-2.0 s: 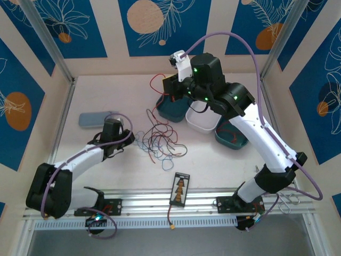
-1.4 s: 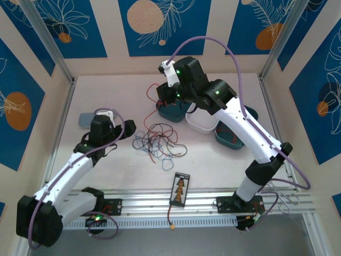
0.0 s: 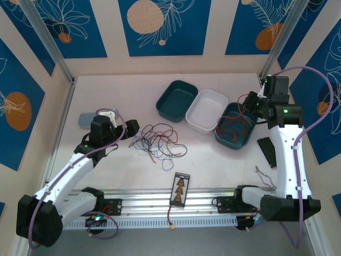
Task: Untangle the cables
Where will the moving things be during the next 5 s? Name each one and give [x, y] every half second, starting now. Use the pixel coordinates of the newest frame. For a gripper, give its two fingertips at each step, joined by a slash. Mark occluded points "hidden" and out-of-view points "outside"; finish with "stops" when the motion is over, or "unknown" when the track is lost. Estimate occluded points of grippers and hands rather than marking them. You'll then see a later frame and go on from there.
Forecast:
red cable: [238, 115] [239, 118] [240, 121] [238, 123] [235, 125] [234, 125] [234, 125] hidden [234, 125] hidden [234, 125]
robot's left gripper: [121, 128]/[136, 123] [121, 129]/[136, 124] [121, 131]/[137, 126] [122, 132]/[137, 127] [121, 133]/[137, 127] [120, 133]/[135, 127] [120, 133]/[135, 128] [127, 136]/[142, 130] [132, 140]/[146, 134] [134, 141]/[147, 134] [135, 140]/[146, 134]
robot's right gripper: [250, 102]/[250, 102] [259, 105]/[259, 105] [257, 113]/[257, 113] [251, 114]/[251, 114] [241, 116]/[242, 116] [241, 116]/[247, 118] [235, 106]/[244, 110] [184, 123]/[196, 122] [164, 132]/[178, 129] [159, 132]/[167, 130] [162, 136]/[167, 135]

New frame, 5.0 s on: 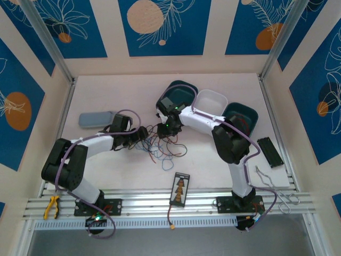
red cable: [164, 142] [164, 139] [164, 133] [162, 128] [159, 120] [153, 108] [156, 97] [170, 89] [209, 92] [240, 106] [239, 114]
robot's left gripper: [135, 140]/[146, 134] [135, 140]/[146, 134] [133, 140]/[146, 134] [128, 136]/[142, 130] [119, 130]/[135, 125] [113, 130]/[130, 125] [112, 130]/[129, 125] [112, 131]/[128, 127] [114, 132]/[130, 127] stops
robot's right gripper: [162, 136]/[167, 135] [165, 132]/[165, 132] [165, 119]/[165, 119] [165, 112]/[165, 112] [160, 104]/[161, 104] [160, 95]/[160, 95] [164, 87]/[164, 87] [181, 75]/[181, 75] [233, 75]/[233, 75] [258, 90]/[258, 91] [257, 98]/[257, 98]

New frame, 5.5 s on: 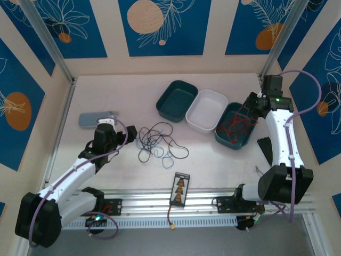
red cable: [239, 121] [236, 122] [235, 127] stops
robot's left gripper: [116, 133]/[133, 129] [117, 133]/[133, 129] [117, 133]/[133, 129] [116, 133]/[133, 129] [116, 133]/[133, 129] [117, 133]/[133, 128] [123, 133]/[139, 129] [137, 135]/[151, 132] [143, 134]/[153, 131] [146, 132]/[153, 129] [147, 132]/[152, 130]
robot's right gripper: [252, 106]/[252, 106] [246, 109]/[246, 110] [237, 112]/[237, 112] [238, 121]/[238, 121] [237, 122]/[239, 123] [240, 114]/[248, 118] [209, 112]/[228, 117] [175, 133]/[194, 133] [169, 137]/[180, 136] [167, 139]/[175, 138] [170, 139]/[173, 138]

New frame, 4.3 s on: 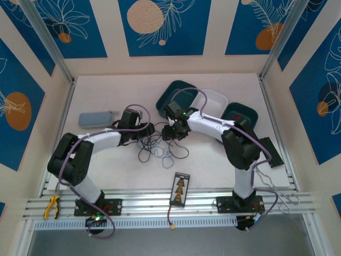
black cable: [168, 143] [168, 143] [169, 140] [168, 140] [167, 142] [167, 143] [167, 143] [168, 140] [169, 135] [171, 125] [177, 110]
robot's left gripper: [145, 132]/[153, 130] [146, 132]/[152, 130] [147, 132]/[151, 130] [146, 132]/[148, 131] [137, 133]/[140, 132] [139, 132]/[149, 129] [143, 131]/[155, 127] [143, 132]/[156, 129] [142, 133]/[153, 130] [142, 133]/[152, 131] [140, 133]/[150, 131]
robot's right gripper: [167, 138]/[175, 136] [169, 139]/[174, 138] [174, 136]/[174, 136] [175, 134]/[175, 133] [170, 137]/[174, 136] [178, 143]/[182, 143] [176, 151]/[181, 150] [180, 149]/[180, 149] [177, 136]/[177, 136] [180, 122]/[180, 122] [185, 107]/[185, 107]

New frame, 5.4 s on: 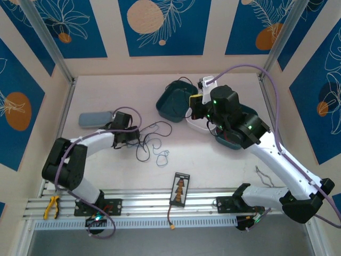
black cable: [181, 97] [189, 101] [198, 106] [206, 110] [208, 116] [209, 116] [209, 114] stops
black cable: [154, 133] [154, 133] [154, 133] [154, 133] [154, 133] [154, 133] [154, 133] [154, 133] [154, 133] [150, 131] [146, 128]
robot's left gripper: [124, 136]/[135, 133] [122, 129]/[139, 125] [120, 127]/[137, 123] [116, 129]/[134, 125] [116, 130]/[133, 126] [116, 131]/[133, 127] [113, 135]/[131, 130] [112, 138]/[130, 132] stops
robot's right gripper: [193, 98]/[193, 97] [195, 100]/[195, 100] [209, 99]/[210, 99] [214, 106]/[214, 106] [211, 110]/[215, 111] [198, 107]/[215, 109] [170, 124]/[189, 123] [164, 134]/[182, 134] [166, 131]/[178, 131] [165, 130]/[173, 130] [162, 130]/[162, 130]

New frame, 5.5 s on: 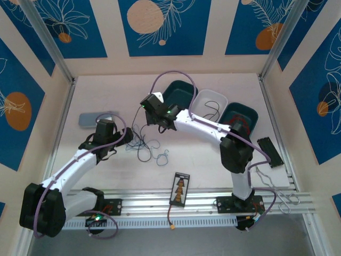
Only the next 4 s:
black cable: [142, 126] [142, 120] [144, 115] [153, 106] [171, 103] [192, 105] [209, 107] stops
robot's right gripper: [156, 114]/[156, 114] [157, 105]/[157, 105] [160, 100]/[160, 100] [168, 94]/[168, 94] [200, 92]/[200, 92] [223, 98]/[223, 98] [227, 101]/[227, 101] [224, 93]/[224, 93] [222, 96]/[222, 96]

